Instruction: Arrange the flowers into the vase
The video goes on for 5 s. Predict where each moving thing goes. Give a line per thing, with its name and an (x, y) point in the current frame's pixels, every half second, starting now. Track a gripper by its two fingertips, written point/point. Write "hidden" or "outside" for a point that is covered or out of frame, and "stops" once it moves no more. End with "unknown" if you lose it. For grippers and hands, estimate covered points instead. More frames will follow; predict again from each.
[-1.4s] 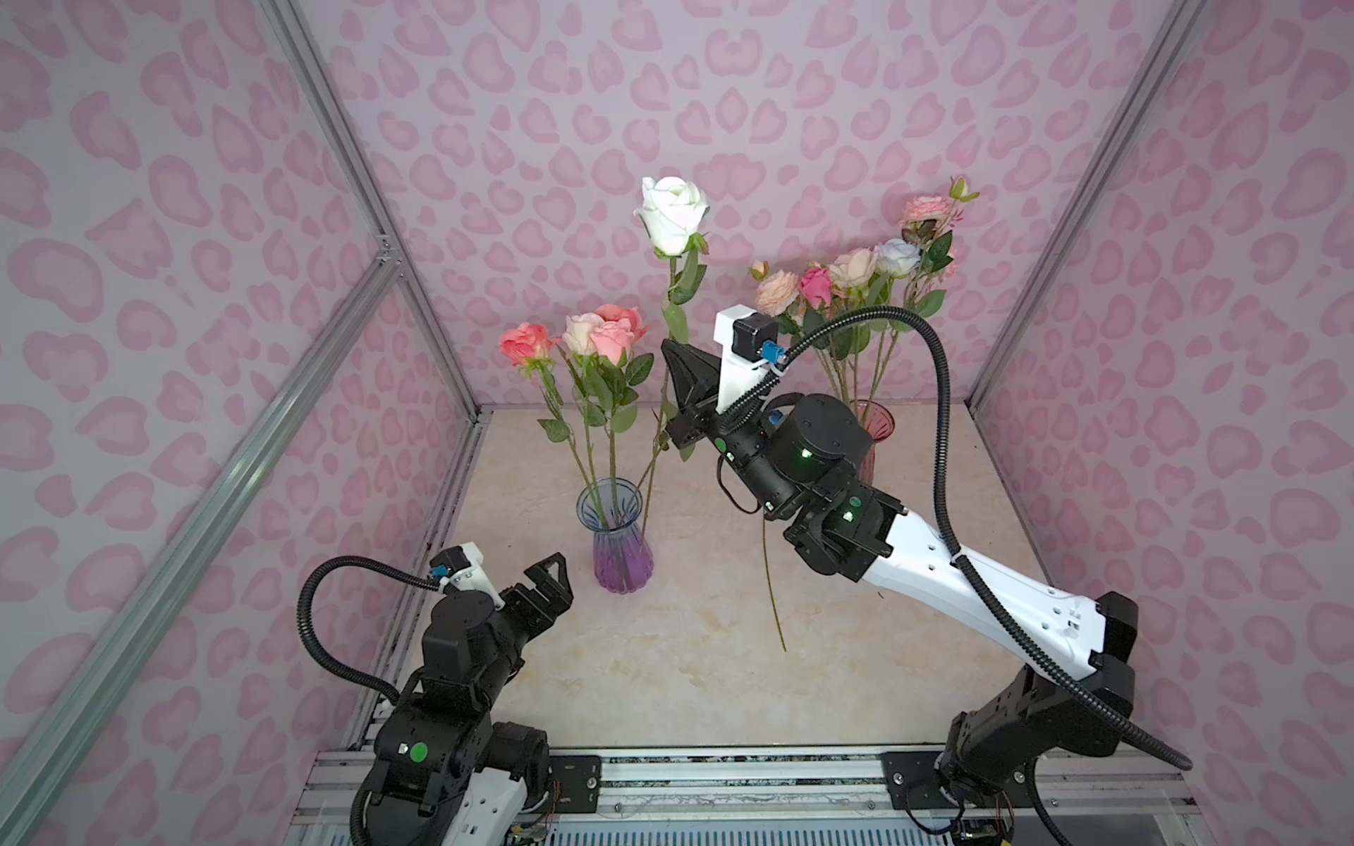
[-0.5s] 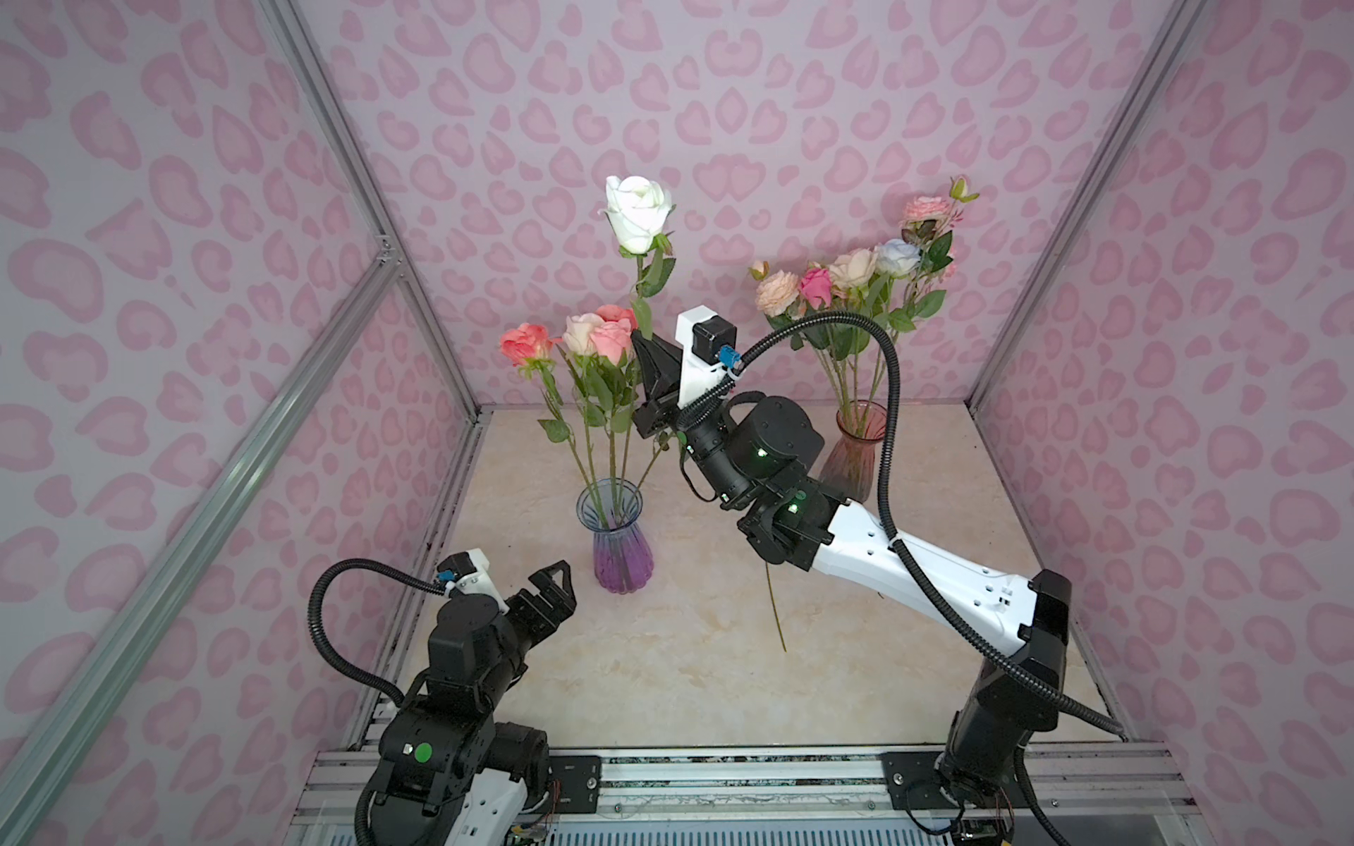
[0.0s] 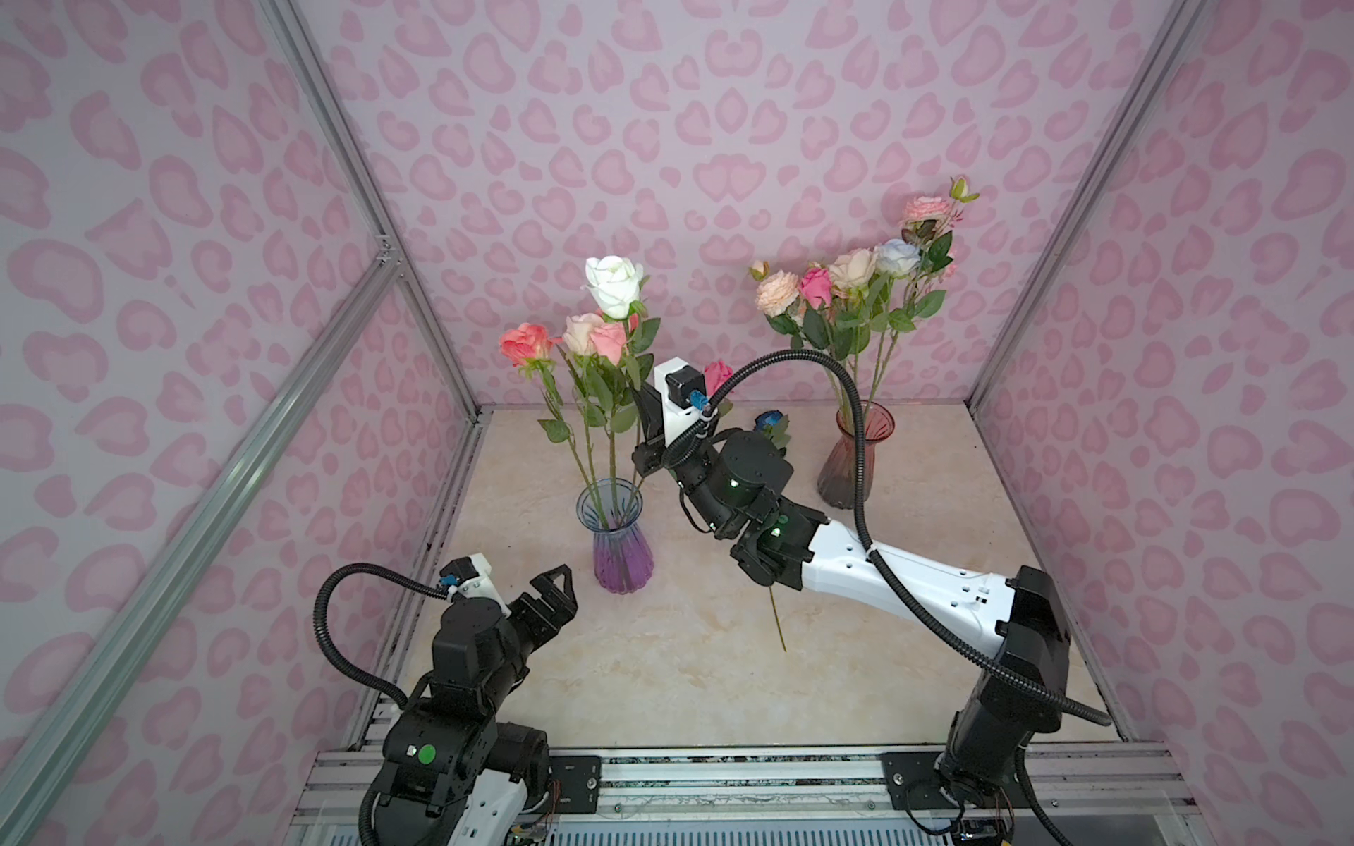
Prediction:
white rose: (630, 381) (641, 402) (652, 423) (668, 438) (678, 439) stops
robot's left gripper: (525, 600)/(567, 568) (533, 601)/(574, 569) (536, 598)/(577, 567) (540, 571)/(586, 546) (544, 558)/(590, 537) (538, 555)/(584, 535) (554, 555)/(597, 535) (576, 584)/(610, 564) (581, 601)/(615, 579) (586, 619)/(617, 594) (583, 616)/(615, 590)
robot's right gripper: (631, 384)/(632, 384) (631, 435)/(637, 432) (618, 444)/(642, 432) (650, 455)/(680, 441) (652, 466)/(685, 449) (688, 503)/(723, 483) (775, 498)/(807, 491) (764, 479)/(789, 476) (766, 479)/(781, 480) (758, 490)/(770, 491) (745, 496)/(746, 496)

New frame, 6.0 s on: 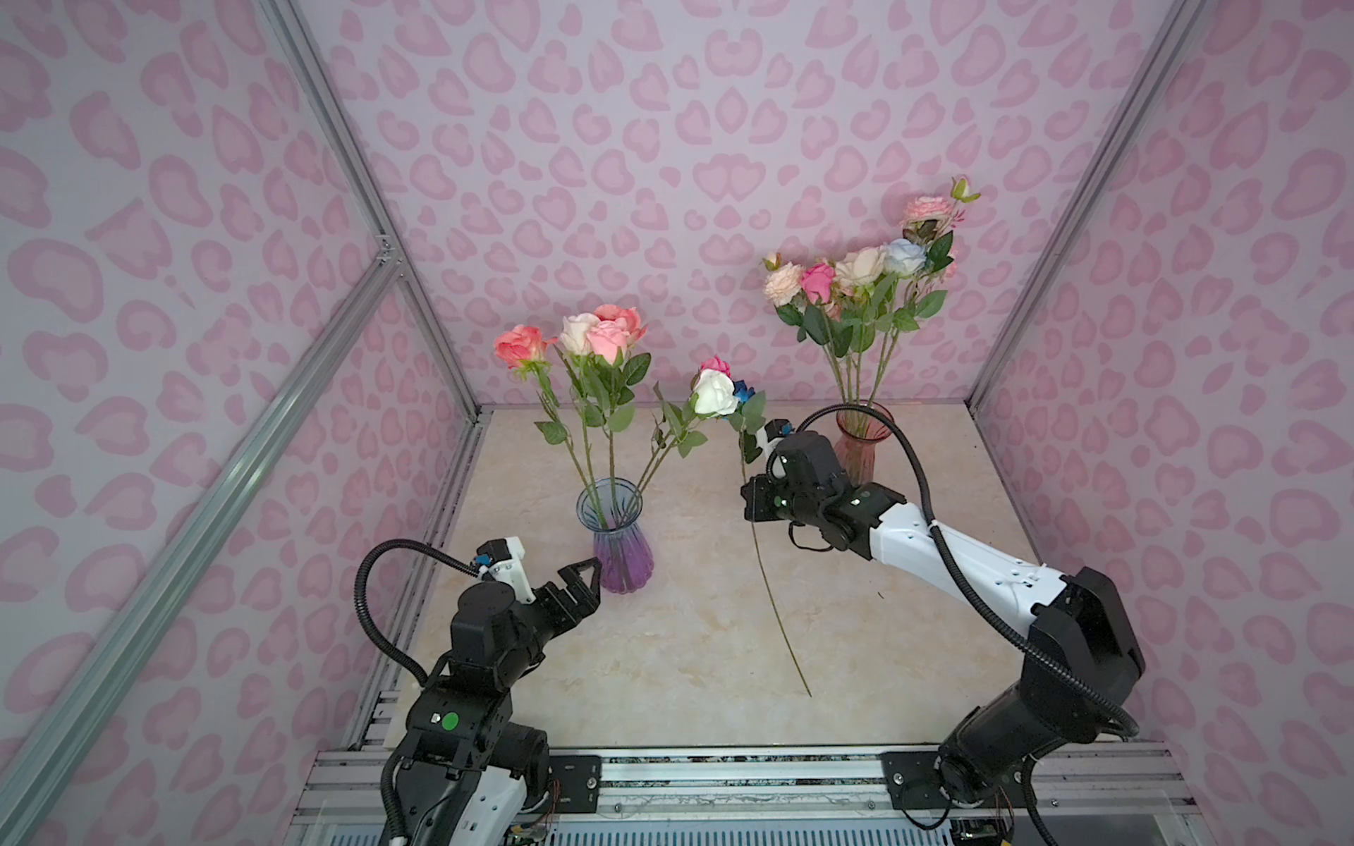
blue rose: (753, 508) (782, 445) (810, 383) (737, 319) (665, 264) (626, 332) (617, 399) (633, 411) (645, 409) stops
robot's left gripper: (557, 586)/(598, 562) (561, 583)/(602, 559) (542, 572)/(586, 548) (527, 571)/(573, 542) (527, 572)/(575, 544) (530, 576)/(577, 548) (534, 571)/(581, 543) (536, 550)/(583, 521) (546, 533)/(588, 507) (566, 514)/(595, 498) (579, 515)/(603, 504)
robot's right gripper: (741, 492)/(742, 492) (771, 458)/(772, 458) (789, 428)/(790, 428) (687, 359)/(688, 358) (632, 307)/(633, 307) (612, 368)/(613, 367) (609, 408)/(620, 403) (613, 410)/(638, 401) (628, 423)/(657, 409) (729, 471)/(759, 456) (831, 499)/(862, 493)

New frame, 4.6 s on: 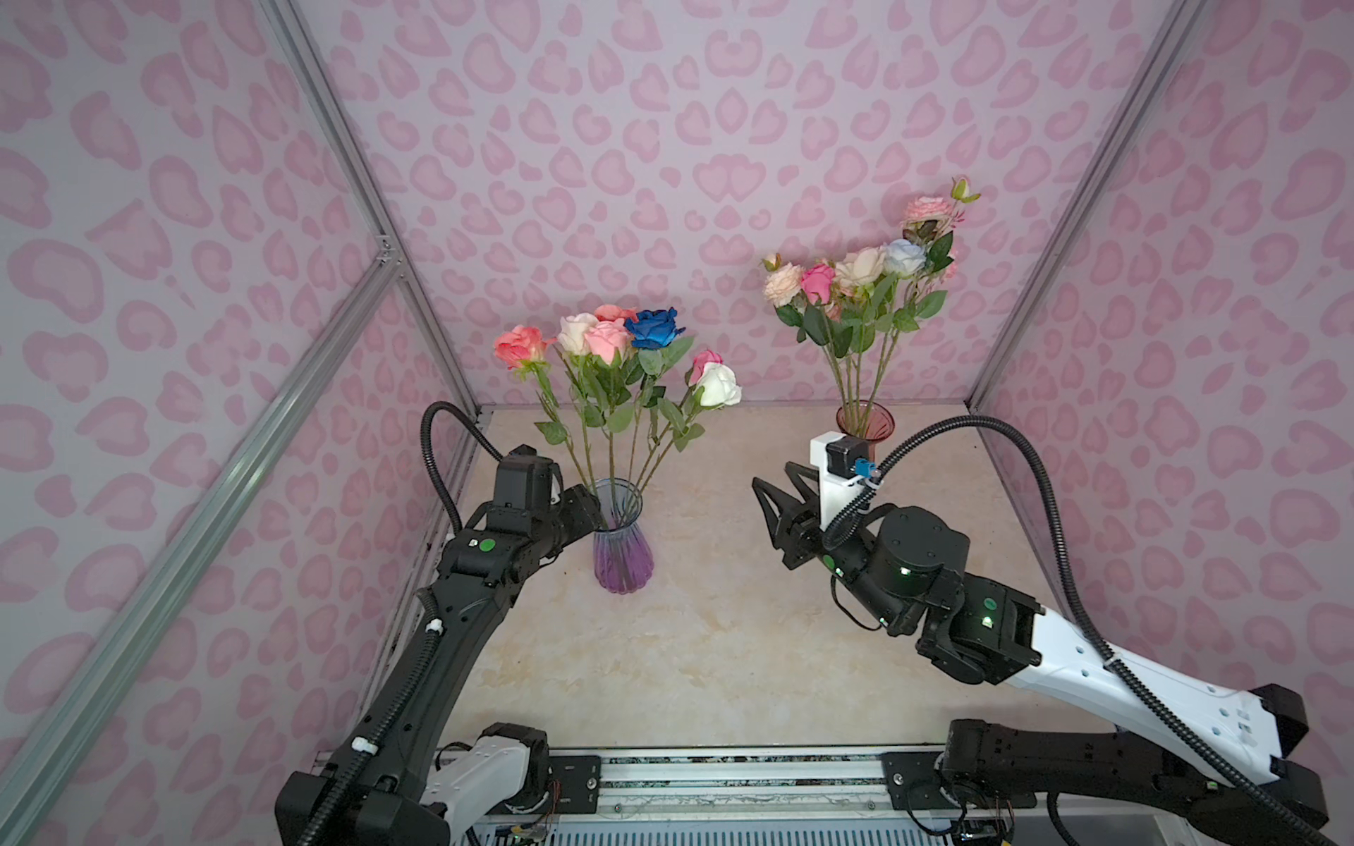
white rose: (683, 429) (683, 429) (689, 429) (698, 419) (715, 399) (737, 375) (755, 360) stops
blue rose: (645, 408) (645, 408) (653, 411) (664, 403) (677, 384) (690, 356) (704, 341) stops
purple and blue glass vase with roses: (616, 535) (616, 535) (618, 534) (627, 524) (646, 506) (670, 479) (685, 465) stops
robot's left gripper: (570, 517)/(598, 501) (580, 512)/(603, 501) (594, 514)/(604, 509) (605, 504)/(614, 501) (626, 481)/(634, 478) (654, 457)/(662, 454) (668, 442)/(675, 439) (671, 441)/(678, 438) (671, 442)/(679, 439) (658, 444)/(681, 436) (649, 438)/(676, 430)
robot's right gripper: (755, 480)/(785, 467) (838, 507)/(869, 501) (864, 514)/(895, 512) (886, 516)/(917, 515) (889, 513)/(920, 513) (893, 515)/(924, 515) (895, 515)/(927, 515) (894, 512)/(926, 513) stops

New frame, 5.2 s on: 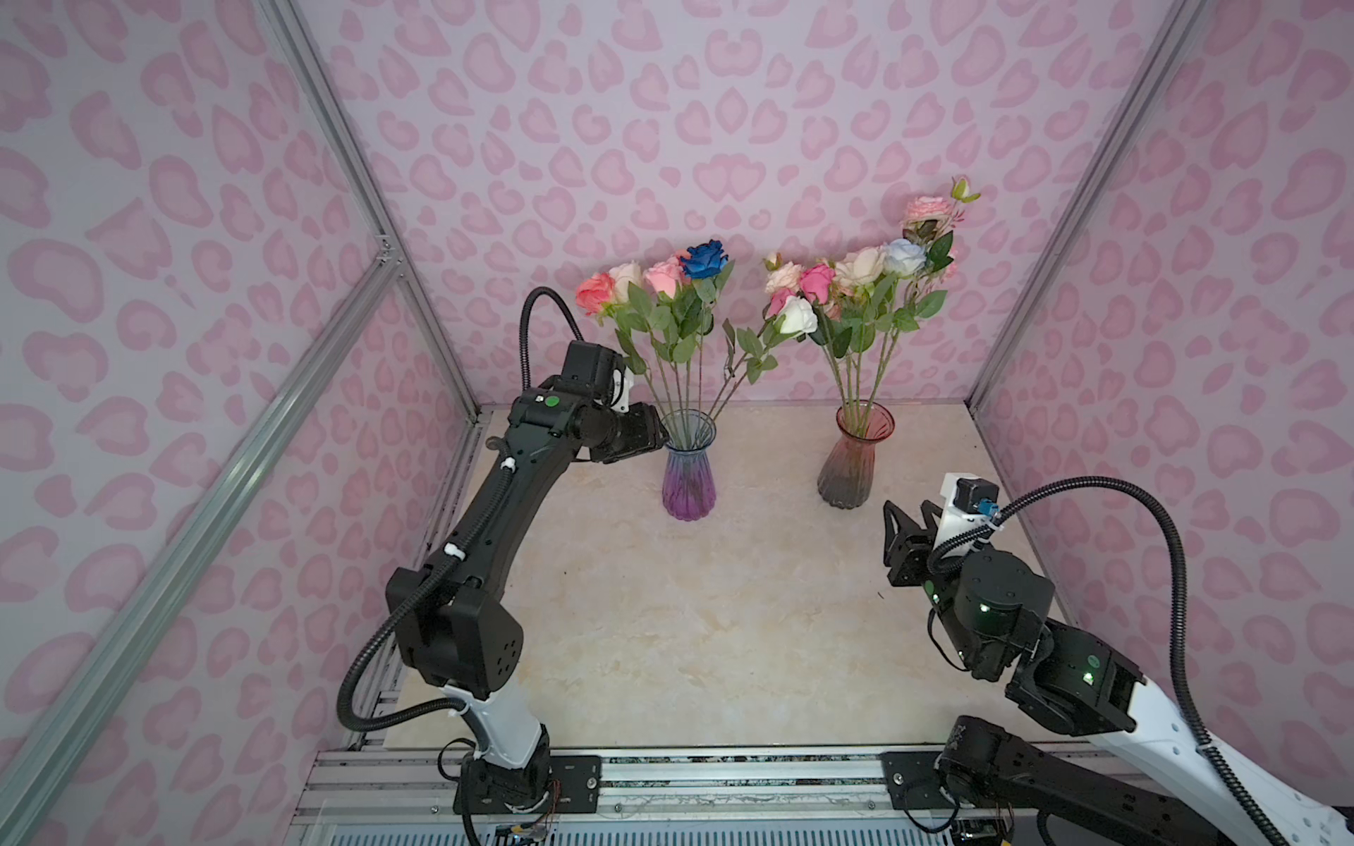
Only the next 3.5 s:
robot's left gripper: (640, 445)/(670, 436) (571, 489)/(627, 482) (489, 577)/(538, 540) (504, 548)/(561, 532) (513, 524)/(566, 517) stops
robot's right gripper: (886, 504)/(920, 504) (844, 486)/(911, 482) (845, 478)/(913, 474) (873, 526)/(932, 512) (897, 537)/(953, 540) (901, 508)/(955, 518) stops

